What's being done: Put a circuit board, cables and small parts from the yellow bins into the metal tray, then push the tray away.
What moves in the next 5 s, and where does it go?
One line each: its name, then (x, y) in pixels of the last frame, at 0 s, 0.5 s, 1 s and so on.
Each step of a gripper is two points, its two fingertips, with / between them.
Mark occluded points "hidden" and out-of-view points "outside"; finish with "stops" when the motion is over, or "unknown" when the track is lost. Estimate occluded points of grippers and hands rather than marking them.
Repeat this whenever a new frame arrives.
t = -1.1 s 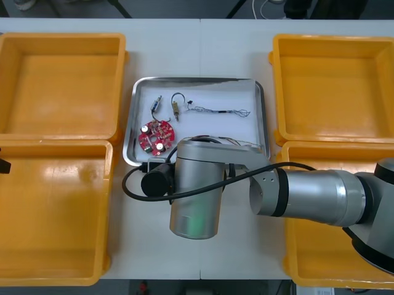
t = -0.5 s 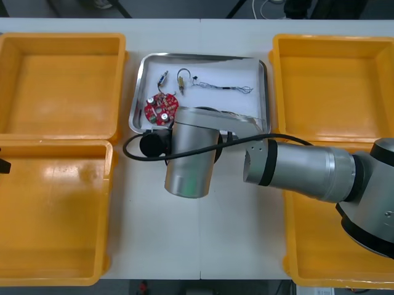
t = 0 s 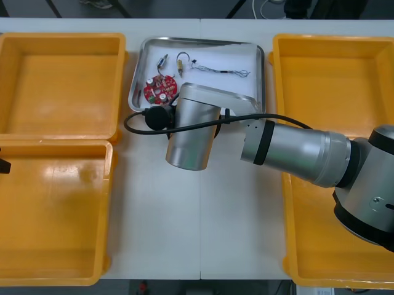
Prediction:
robot's right gripper: (197, 117)/(197, 112) (195, 110)/(195, 105) (196, 113)/(197, 95) (188, 129)/(193, 108) (202, 153)/(212, 130) (251, 150)/(268, 133) (303, 152)/(325, 146) (347, 179)/(370, 176) (361, 186)/(386, 187) (358, 190)/(382, 191) (358, 190)/(382, 191)

